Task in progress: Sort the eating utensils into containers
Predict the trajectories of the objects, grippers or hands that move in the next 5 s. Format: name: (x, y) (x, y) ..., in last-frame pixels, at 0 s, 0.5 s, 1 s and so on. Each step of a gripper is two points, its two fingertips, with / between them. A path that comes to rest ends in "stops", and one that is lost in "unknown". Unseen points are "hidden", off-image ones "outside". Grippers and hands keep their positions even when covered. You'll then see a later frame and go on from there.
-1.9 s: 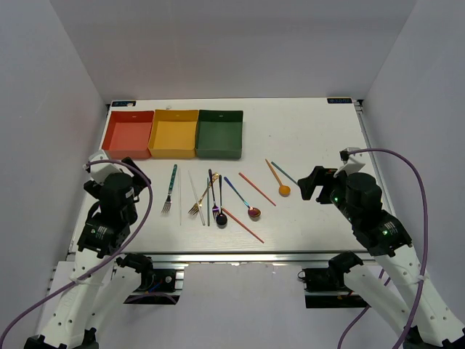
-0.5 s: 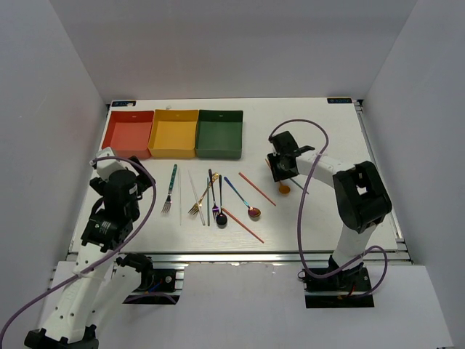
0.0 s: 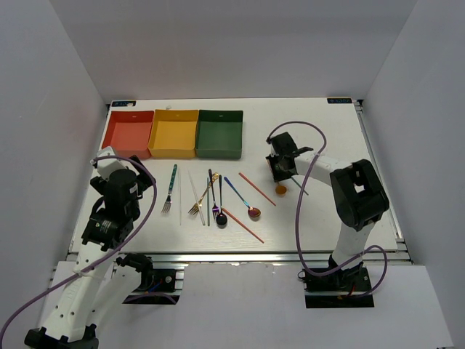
orange spoon: (275, 178) (258, 164) (224, 121) (222, 131) (224, 138) stops
iridescent spoon with blue handle: (243, 200) (243, 200) (243, 200) (243, 200) (243, 200) (243, 200) (243, 200) (243, 200) (240, 189) (220, 125) (224, 133)
robot's right gripper: (277, 179)/(277, 179) (258, 164)/(258, 164) (223, 119)/(223, 119) (219, 124)/(221, 124) (220, 127)/(238, 122) (241, 193)/(250, 187) (240, 200)/(246, 195) (242, 200)/(243, 200) (242, 193)/(242, 193) (221, 122)/(221, 122) (219, 126)/(229, 121)

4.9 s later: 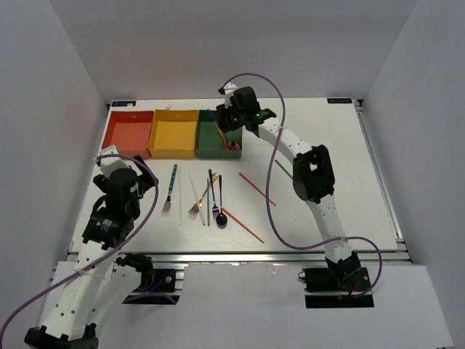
black spoon: (221, 205) (221, 205) (221, 205) (221, 205) (221, 205) (221, 205) (222, 205) (220, 172) (223, 130) (224, 124) (224, 131)
robot's right gripper: (220, 126)/(228, 122) (227, 134)/(249, 129) (224, 184)/(237, 182) (219, 193)/(228, 191) (220, 199)/(224, 198) (221, 199)/(221, 199) (222, 199)/(222, 199) (221, 170)/(221, 170) (220, 114)/(220, 114) (217, 125)/(225, 119) (226, 144)/(243, 134)

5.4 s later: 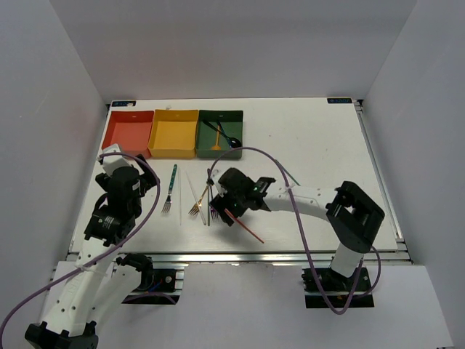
orange chopstick: (243, 225) (240, 222) (237, 217) (213, 202) (205, 198) (191, 157) (179, 136) (174, 133) stops
orange chopstick: hidden hidden hidden hidden hidden (257, 189) (257, 189) (257, 189) (258, 188) (253, 192) (236, 197)
robot's left gripper: (124, 180)/(149, 168) (124, 180)/(149, 169) (164, 169)/(184, 163) (196, 166)/(208, 163) (202, 167)/(204, 167) (183, 130)/(183, 130) (159, 103)/(159, 103) (155, 111)/(172, 103) (149, 125)/(170, 112) (158, 169)/(178, 161) (210, 179)/(220, 178)
robot's right gripper: (224, 219)/(237, 204) (235, 220)/(237, 218) (231, 210)/(231, 210) (205, 187)/(205, 187) (201, 184)/(201, 184) (222, 167)/(240, 165) (255, 172)/(276, 170) (254, 185)/(275, 179) (250, 183)/(260, 177) (251, 188)/(251, 188) (228, 181)/(228, 181)

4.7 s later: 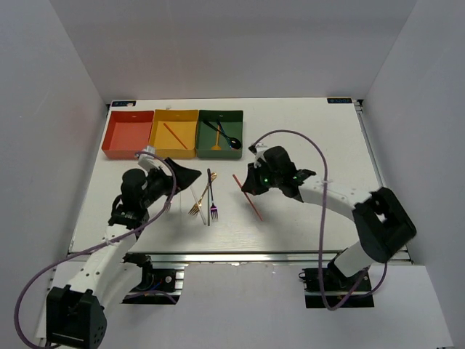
orange chopstick: (175, 135) (175, 135) (175, 135) (175, 135) (174, 135) (167, 137) (166, 137) hidden hidden hidden (166, 137)
orange chopstick: (247, 197) (225, 196) (211, 179) (186, 136) (176, 130) (179, 135) stops
teal chopstick: hidden hidden hidden (291, 177) (291, 177) (291, 177) (281, 185) (251, 190) (228, 188) (220, 184) (189, 144)
robot's left gripper: (188, 178)/(200, 172) (212, 177)/(219, 176) (215, 170)/(215, 170) (161, 103)/(161, 103) (161, 122)/(173, 115) (151, 111)/(171, 98) (149, 154)/(171, 145) (211, 164)/(222, 161) (213, 156)/(221, 154) (220, 154)/(220, 154) (176, 112)/(177, 112)
robot's right gripper: (243, 188)/(243, 188) (219, 185)/(219, 185) (214, 187)/(217, 186) (257, 163)/(276, 163) (272, 176)/(293, 175) (285, 173)/(303, 170) (285, 171)/(285, 171) (243, 180)/(243, 180) (223, 181)/(223, 181) (216, 169)/(216, 169) (244, 166)/(253, 166)

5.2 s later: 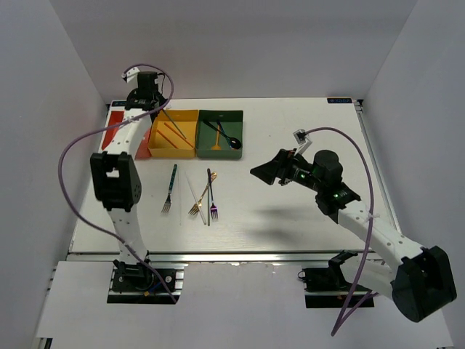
teal chopstick: (172, 122) (177, 134) stops
white chopstick: (196, 198) (196, 198) (196, 198) (195, 199) (193, 199) (199, 197) (203, 190) (195, 183) (182, 150) (172, 128) (171, 136)
robot's left gripper: (158, 103)/(158, 103) (157, 122)/(173, 109) (122, 128)/(144, 114) (139, 171)/(161, 161) (139, 169)/(161, 160) (146, 169)/(167, 161) (181, 175)/(191, 168) (190, 165)/(191, 165) (162, 114)/(162, 114) (157, 116)/(165, 109) (144, 106)/(161, 90)
robot's right gripper: (251, 170)/(263, 168) (228, 191)/(245, 185) (192, 198)/(204, 192) (191, 195)/(199, 191) (185, 194)/(191, 191) (195, 196)/(195, 196) (201, 175)/(201, 175) (192, 180)/(192, 180) (213, 173)/(229, 171) (227, 184)/(245, 180) (209, 189)/(228, 184)

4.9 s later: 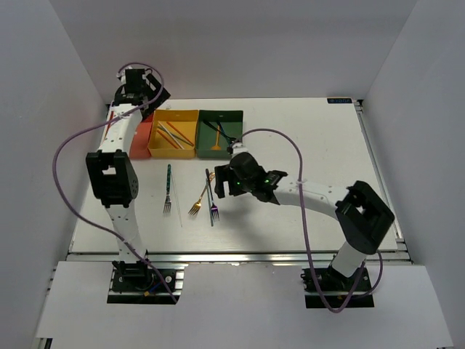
teal chopstick: (209, 202) (209, 202) (209, 202) (209, 202) (211, 202) (206, 195) (199, 193) (191, 171) (181, 140) (181, 132) (181, 132)
robot's left gripper: (150, 111)/(166, 97) (125, 127)/(147, 114) (137, 161)/(159, 151) (140, 160)/(161, 151) (143, 159)/(164, 150) (182, 169)/(191, 163) (195, 167)/(197, 165) (183, 135)/(183, 135) (164, 98)/(164, 98) (160, 113)/(176, 100) (174, 150)/(193, 143)
robot's right gripper: (216, 190)/(236, 184) (203, 192)/(208, 190) (204, 193)/(208, 192) (207, 195)/(209, 194) (208, 196)/(208, 196) (200, 177)/(200, 177) (191, 180)/(191, 180) (209, 177)/(229, 172) (243, 176)/(264, 172) (242, 179)/(264, 175) (239, 184)/(260, 179)

